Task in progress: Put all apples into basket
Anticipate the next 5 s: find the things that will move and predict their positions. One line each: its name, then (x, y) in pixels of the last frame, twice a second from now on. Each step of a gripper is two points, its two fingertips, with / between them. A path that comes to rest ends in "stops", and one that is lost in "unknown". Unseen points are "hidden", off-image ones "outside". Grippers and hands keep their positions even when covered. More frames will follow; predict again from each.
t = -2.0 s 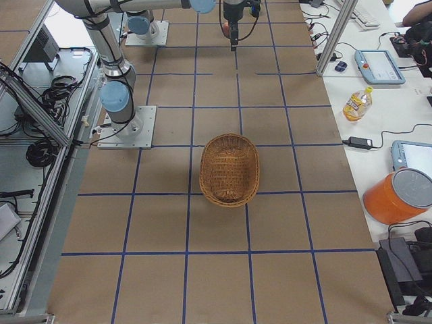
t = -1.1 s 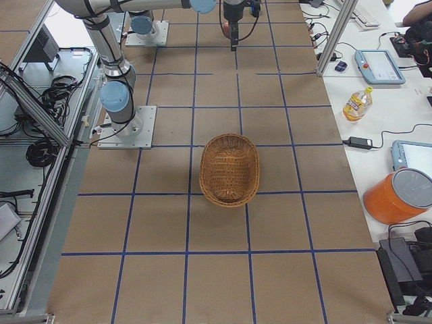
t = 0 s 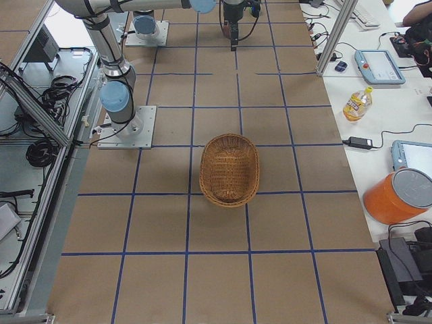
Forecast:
red-yellow apple: (228, 29) (228, 29) (229, 29) (233, 31) (237, 39) (241, 61) (243, 69) stops
robot's left gripper: (226, 18)/(226, 26) (228, 23)/(227, 31) (228, 25)/(228, 33) (230, 27)/(230, 33) (237, 39)/(240, 45) (239, 59)/(243, 66) (242, 62)/(245, 70) (248, 32)/(250, 41) (239, 0)/(241, 8) outside/(233, 1) outside/(231, 4)
robot's right gripper: (232, 37)/(234, 51) (232, 37)/(234, 51) (232, 37)/(234, 51) (232, 37)/(234, 51) (232, 37)/(234, 51) (232, 37)/(234, 51) (232, 37)/(234, 51) (239, 37)/(240, 51) (252, 44)/(252, 57) (247, 54)/(247, 66) (245, 60)/(245, 71)

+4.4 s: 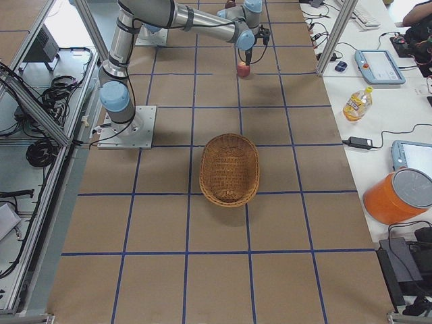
red-yellow apple: (243, 69) (243, 69) (243, 69) (246, 69) (252, 71) (259, 72) (253, 105) (244, 142) (239, 159) (234, 171) (229, 184)
dark red apple: (230, 7) (230, 7) (230, 7) (231, 7) (234, 7) (236, 7) (239, 28) (241, 54) (242, 60) (242, 64) (242, 67)
robot's left gripper: outside/(233, 1) outside/(231, 3) (231, 1)/(231, 7) (231, 4)/(231, 10) (231, 5)/(231, 10) (237, 5)/(237, 10) (243, 27)/(246, 33) (242, 52)/(246, 58) (240, 63)/(245, 69) (244, 55)/(249, 62) (251, 22)/(254, 27)
robot's right gripper: (248, 53)/(248, 65) (245, 59)/(245, 70) (244, 63)/(244, 74) (244, 64)/(245, 73) (248, 59)/(248, 68) (260, 65)/(260, 75) (261, 87)/(264, 100) (247, 134)/(251, 150) (235, 171)/(240, 187) (234, 176)/(240, 193) (235, 170)/(242, 190)

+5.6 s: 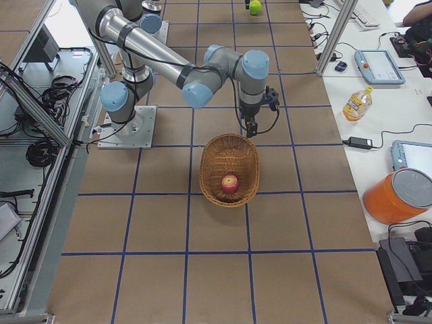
dark red apple: hidden (242, 67) (242, 67) (242, 67) (242, 67) (244, 65) (243, 81) (238, 110) (229, 143) (229, 160) (229, 169)
green apple: (255, 7) hidden (255, 7) (255, 7) (255, 7) (256, 5) (256, 14) (254, 32) (248, 54) (241, 66) (240, 70)
robot's left gripper: (246, 0)/(247, 8) outside/(253, 1) outside/(253, 5) (253, 2)/(253, 8) (254, 4)/(255, 10) (255, 4)/(256, 10) (256, 2)/(257, 7) (255, 22)/(259, 27) (247, 51)/(251, 58) (238, 65)/(243, 72) (241, 59)/(247, 66)
robot's right gripper: (247, 110)/(251, 127) (250, 69)/(251, 82) (247, 52)/(245, 64) (245, 56)/(243, 67) (243, 62)/(241, 73) (244, 63)/(242, 72) (248, 64)/(245, 73) (242, 97)/(243, 109) (228, 137)/(232, 151) (226, 155)/(231, 169) (227, 163)/(232, 177)

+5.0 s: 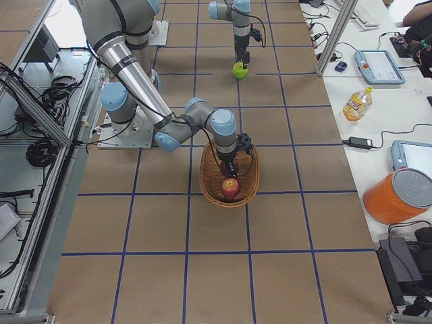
green apple: (240, 70) (240, 70) (240, 70) (240, 70) (240, 70) (240, 70) (240, 70) (241, 69) (246, 70) (238, 106) (231, 142)
robot's left gripper: (241, 59)/(247, 66) (244, 28)/(249, 35) outside outside outside stops
robot's right gripper: (227, 163)/(232, 177) (229, 153)/(235, 170) (236, 117)/(240, 133) (241, 76)/(241, 91) (246, 55)/(244, 68) (244, 60)/(243, 71) (242, 65)/(241, 76) (243, 65)/(242, 75) (248, 68)/(248, 79) (241, 98)/(245, 111) (231, 134)/(238, 148)

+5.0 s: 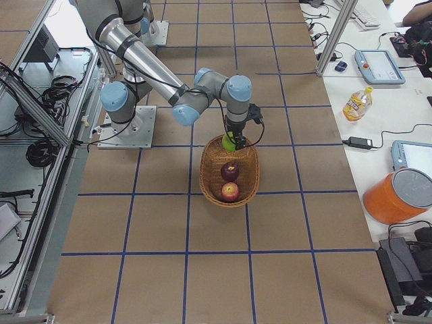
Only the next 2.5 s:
green apple: (231, 142) (235, 152) (236, 155) (233, 153) stops
robot's right gripper: (231, 134)/(238, 148) (232, 143)/(240, 158) (230, 128)/(238, 145) (227, 86)/(231, 103) (228, 45)/(227, 60) (236, 32)/(235, 46)

